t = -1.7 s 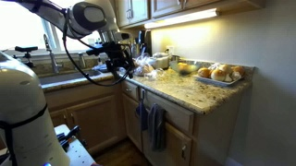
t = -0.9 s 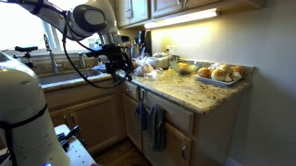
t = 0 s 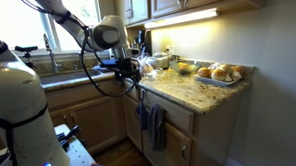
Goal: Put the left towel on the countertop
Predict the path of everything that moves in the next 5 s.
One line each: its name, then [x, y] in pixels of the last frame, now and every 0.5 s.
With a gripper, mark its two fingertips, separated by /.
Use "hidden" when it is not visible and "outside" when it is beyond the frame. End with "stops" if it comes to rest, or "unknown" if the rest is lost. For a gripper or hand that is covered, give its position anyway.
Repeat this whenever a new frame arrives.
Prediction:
gripper: [137, 88]/[125, 87] [137, 93]/[126, 92] [137, 93]/[125, 92] [138, 97]/[127, 96] [138, 102]/[127, 100] [135, 101]/[125, 99] [135, 103]/[125, 101] [137, 109]/[127, 106] [140, 111]/[130, 109] [141, 111]/[130, 109] [144, 112]/[133, 110]

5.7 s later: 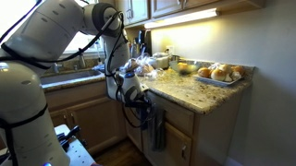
blue towel: [143, 116] [142, 116] [141, 117] [141, 118] [140, 117] [140, 115] [140, 112] [142, 107] [146, 101] [148, 93] [151, 88]
gripper: [146, 109]/[139, 108] [144, 108]/[141, 108] [141, 110]/[140, 110] [141, 109]/[139, 109] [142, 106]/[141, 106] [140, 106]/[139, 106] [139, 102]/[138, 102] [142, 97]/[140, 97] [147, 90]/[146, 90] [152, 82]/[151, 82] [160, 73]/[159, 73]

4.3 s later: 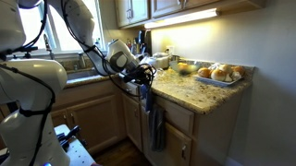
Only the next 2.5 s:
blue towel: [148, 97] [148, 89] [153, 86] [158, 84] [164, 84] [165, 84]
gripper: [150, 85]/[149, 86] [156, 77]/[155, 77] [164, 70]/[163, 71] [166, 74]/[164, 75] [171, 73]/[163, 78] [170, 71]/[160, 77]

